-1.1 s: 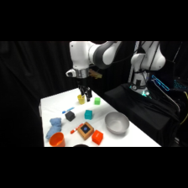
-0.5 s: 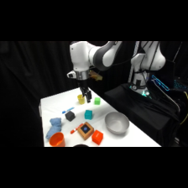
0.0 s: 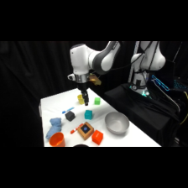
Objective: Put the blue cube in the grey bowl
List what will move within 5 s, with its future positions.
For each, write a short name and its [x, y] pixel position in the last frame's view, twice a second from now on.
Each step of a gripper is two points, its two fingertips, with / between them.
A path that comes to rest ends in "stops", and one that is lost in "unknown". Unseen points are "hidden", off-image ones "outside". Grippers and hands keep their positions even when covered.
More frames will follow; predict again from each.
teal blue cube: [88, 115] [88, 115] [88, 115] [88, 115] [89, 114] [89, 113] [93, 109] [100, 107] [110, 109] [117, 111] [117, 116]
gripper: [84, 98]/[86, 105] [85, 104]/[86, 112] [86, 108]/[86, 115] [88, 111]/[87, 118] [88, 113]/[87, 118] [89, 113]/[88, 117] [92, 108]/[92, 113] [98, 106]/[99, 111] [107, 108]/[111, 113] [114, 110]/[119, 116] [115, 115]/[119, 120]

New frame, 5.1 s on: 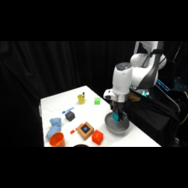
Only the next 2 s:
teal blue cube: [117, 117] [116, 120] [116, 122] stops
gripper: [114, 116]/[119, 121] [114, 118]/[119, 124] [112, 117]/[121, 125] [112, 113]/[121, 122] [111, 107]/[122, 115]

